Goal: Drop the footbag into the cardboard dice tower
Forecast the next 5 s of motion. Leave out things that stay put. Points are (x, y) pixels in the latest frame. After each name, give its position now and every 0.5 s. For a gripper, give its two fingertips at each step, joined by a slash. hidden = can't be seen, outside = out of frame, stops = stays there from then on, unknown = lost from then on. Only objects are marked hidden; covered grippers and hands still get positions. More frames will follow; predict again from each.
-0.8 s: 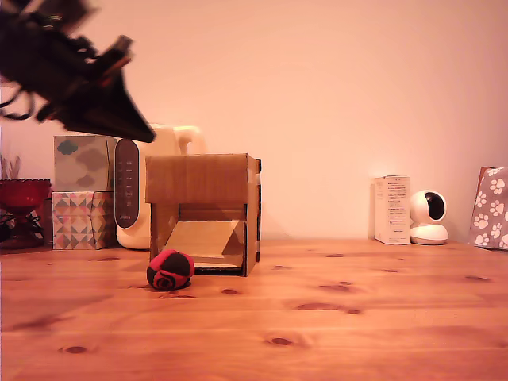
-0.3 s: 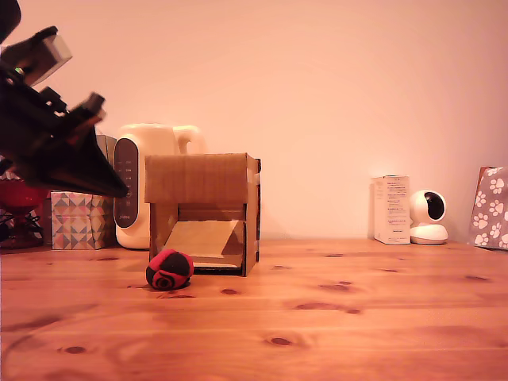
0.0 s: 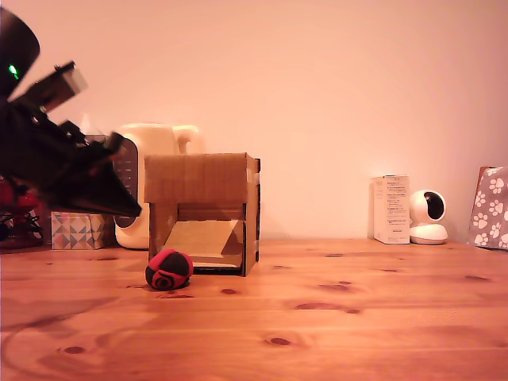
red and black footbag: (169, 270) (169, 270) (169, 270) (169, 270) (169, 270) (166, 225) (162, 180) (171, 125) (187, 64) (207, 113) (217, 144)
gripper: (138, 210)/(138, 209) (144, 243)/(147, 242) (133, 225)/(171, 219) (144, 243)/(183, 238) (152, 269)/(189, 264) (163, 269)/(172, 268) (158, 181)/(165, 179) (163, 117)/(170, 114) (180, 62)/(187, 59) (207, 114)/(213, 112) (210, 119)/(226, 115)

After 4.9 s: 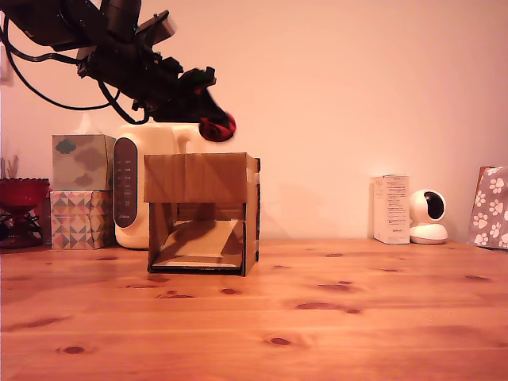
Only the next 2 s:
red and black footbag: (217, 126) (216, 216) (216, 271) stops
gripper: (212, 120)/(222, 117) (207, 128)/(225, 122) (198, 81)/(199, 80) (189, 119)/(190, 119) (144, 137)/(144, 137)

